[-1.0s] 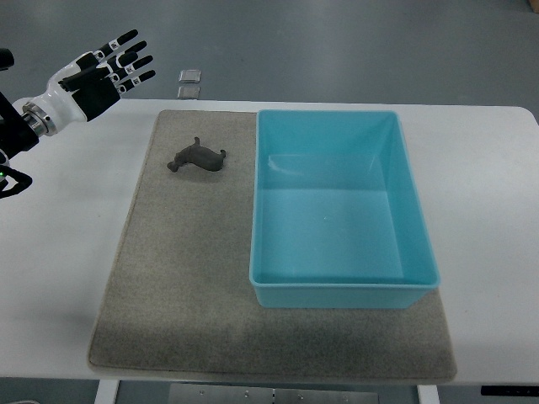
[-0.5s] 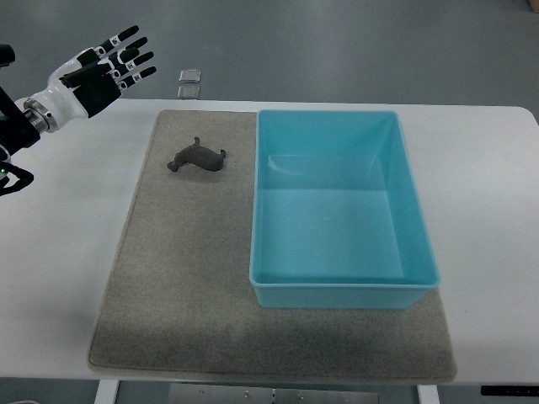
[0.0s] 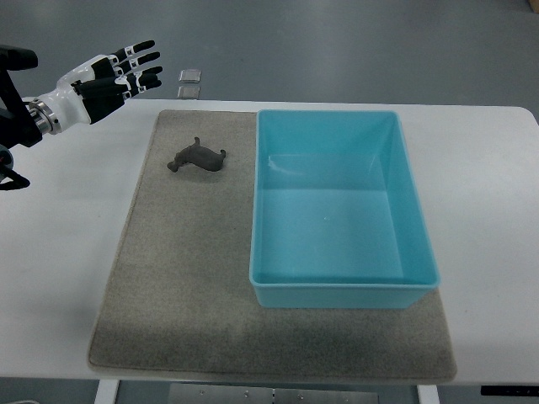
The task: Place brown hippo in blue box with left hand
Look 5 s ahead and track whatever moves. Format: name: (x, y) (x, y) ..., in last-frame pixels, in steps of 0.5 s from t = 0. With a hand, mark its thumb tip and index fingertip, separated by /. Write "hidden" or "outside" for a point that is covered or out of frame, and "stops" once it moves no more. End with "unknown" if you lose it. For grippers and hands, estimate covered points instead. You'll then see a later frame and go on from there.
brown toy hippo: (199, 157) (199, 157) (199, 157) (199, 157) (199, 157) (199, 157) (200, 155) (199, 144) (200, 101) (258, 109) (316, 151)
black and white robot hand: (159, 82)/(153, 43) (166, 121)/(170, 64) (176, 138)/(189, 82) (187, 155)/(207, 100) (195, 168)/(221, 118) (198, 169)/(219, 135) (202, 166)/(217, 146) (201, 155)/(215, 136) (202, 113)/(217, 93) (256, 123)/(278, 104) (313, 164)/(337, 147)

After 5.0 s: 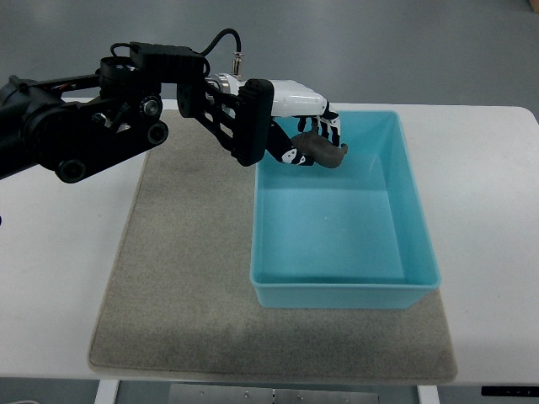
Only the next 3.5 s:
brown toy hippo: (316, 148) (322, 181) (328, 206) stops
black and white robot hand: (312, 162)/(337, 145) (319, 194)/(343, 178) (313, 206)/(371, 152) (316, 141)/(351, 62) (256, 73)/(262, 7) (209, 67)/(208, 30) (168, 48)/(160, 35) (150, 59)/(154, 44)

